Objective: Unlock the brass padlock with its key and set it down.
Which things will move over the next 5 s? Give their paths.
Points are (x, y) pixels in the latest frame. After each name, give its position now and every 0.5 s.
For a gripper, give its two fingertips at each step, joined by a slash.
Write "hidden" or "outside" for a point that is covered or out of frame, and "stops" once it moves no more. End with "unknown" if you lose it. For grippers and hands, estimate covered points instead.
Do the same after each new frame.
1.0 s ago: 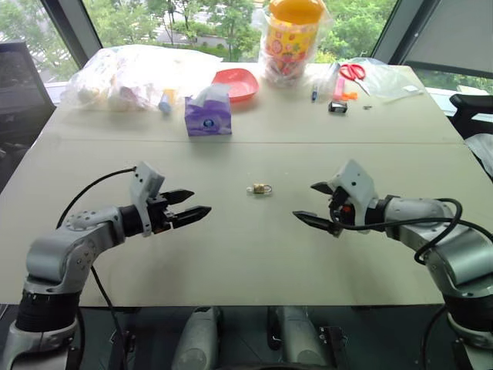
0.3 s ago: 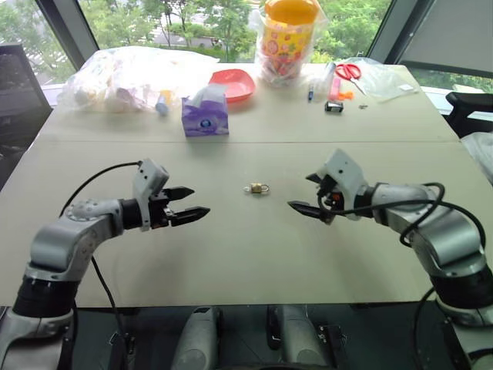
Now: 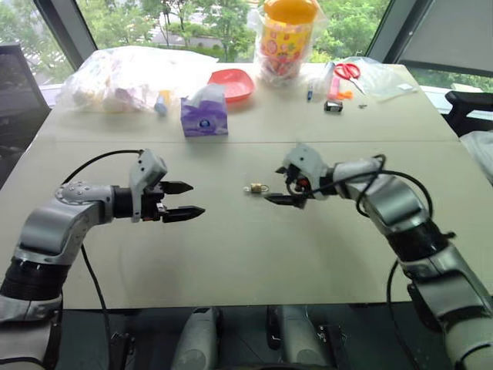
brass padlock: (259, 188) (255, 189) (254, 181) (256, 160) (258, 150) (259, 153) (259, 159) (257, 162) (257, 159) (254, 158) (249, 161)
small silver key: (247, 189) (243, 189) (241, 181) (243, 159) (244, 150) (245, 153) (246, 159) (244, 163) hidden hidden hidden
left gripper: (193, 187)/(206, 210) (197, 195)/(211, 218) (204, 186)/(216, 204) (228, 160)/(235, 170) (241, 149)/(244, 155) (247, 152)/(249, 155) (246, 161)/(248, 164) (243, 164)/(246, 170) (249, 155)/(251, 164) (250, 154)/(253, 161) (245, 157)/(247, 163)
right gripper: (275, 171)/(263, 197) (255, 179)/(249, 199) (248, 175)/(245, 186) (250, 152)/(248, 165) (251, 143)/(249, 156) (253, 146)/(250, 158) (253, 152)/(251, 163) (252, 155)/(249, 167) (252, 152)/(250, 165) (258, 144)/(252, 162) (273, 126)/(258, 159)

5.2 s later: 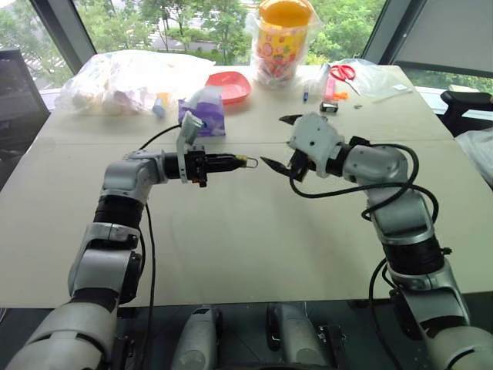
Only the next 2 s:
brass padlock: (246, 162) (247, 164) (247, 166) (259, 171) (287, 190)
left gripper: (243, 159)/(245, 163) (245, 161)/(246, 165) (246, 163)/(247, 167) (258, 166)/(260, 170) (286, 187)/(287, 190)
right gripper: (279, 119)/(260, 157) (277, 124)/(258, 160) (273, 132)/(255, 167) (289, 149)/(271, 183) (316, 178)/(302, 215)

